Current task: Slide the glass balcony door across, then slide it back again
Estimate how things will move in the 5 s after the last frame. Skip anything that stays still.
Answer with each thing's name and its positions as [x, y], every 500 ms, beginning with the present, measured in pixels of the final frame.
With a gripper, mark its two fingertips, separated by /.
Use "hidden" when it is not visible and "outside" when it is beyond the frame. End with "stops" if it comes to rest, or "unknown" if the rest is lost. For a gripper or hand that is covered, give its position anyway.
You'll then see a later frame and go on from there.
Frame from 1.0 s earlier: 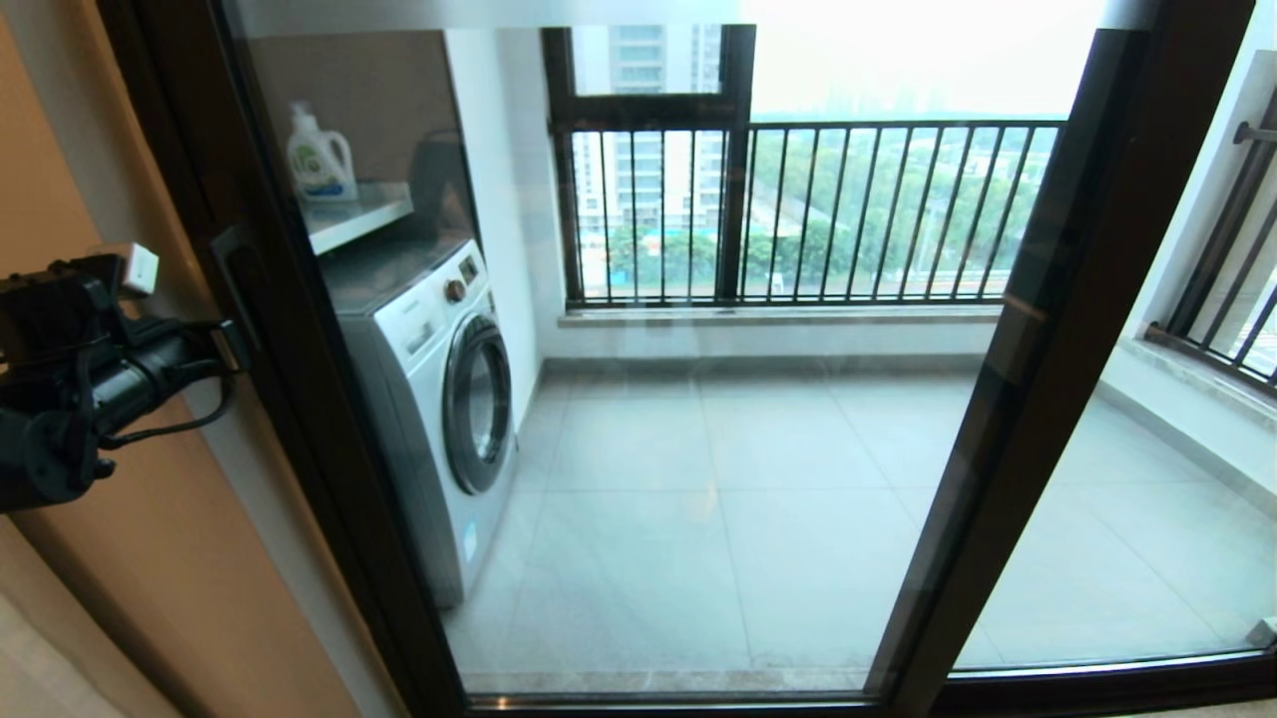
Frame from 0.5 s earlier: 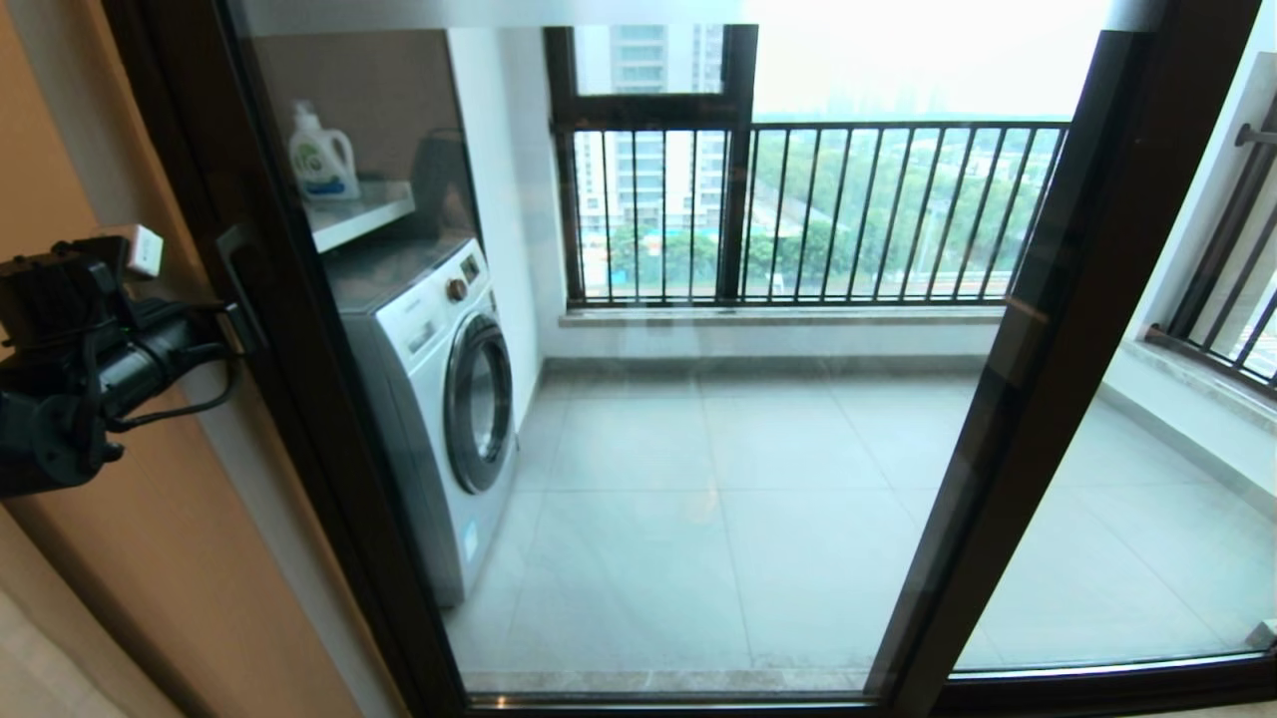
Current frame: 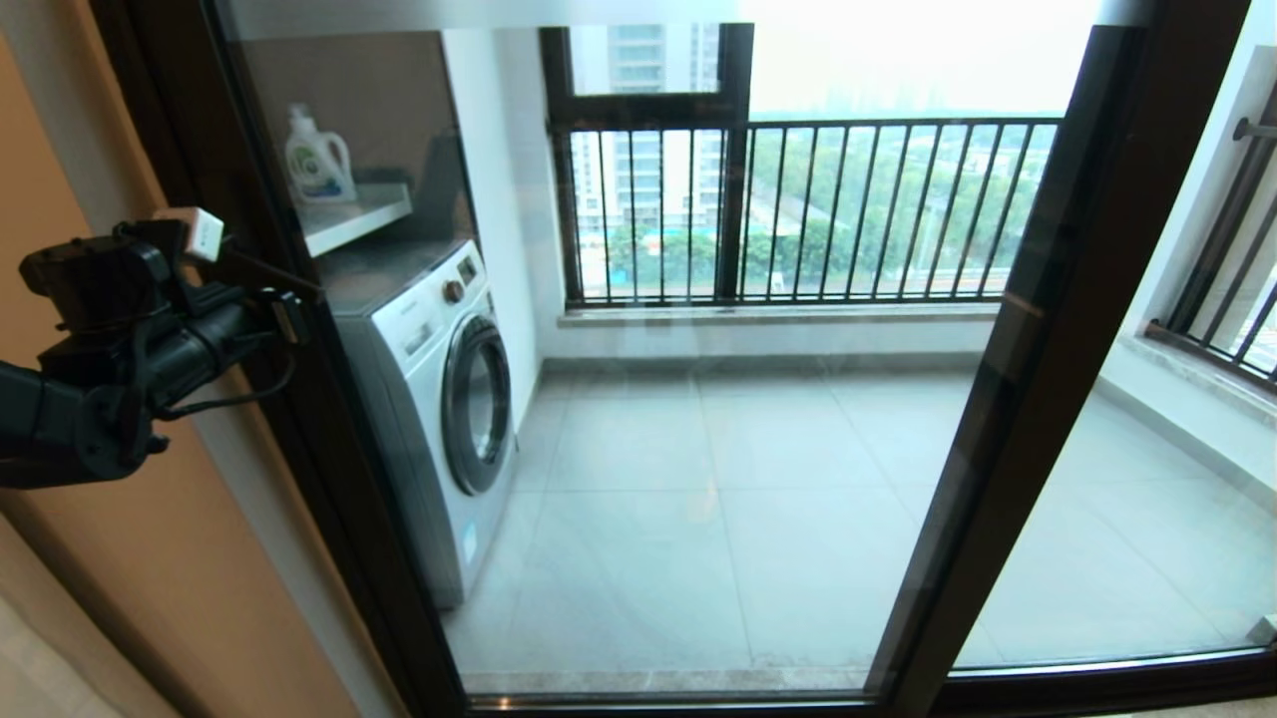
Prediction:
black door handle: [265, 269] [265, 259] [264, 251] stops
left gripper: [313, 295]/[305, 289] [313, 283]/[305, 277] [315, 279]/[307, 273] [317, 278]/[309, 272] [308, 329]/[300, 323] [235, 376]/[227, 368] [120, 423]/[110, 411] outside outside outside outside

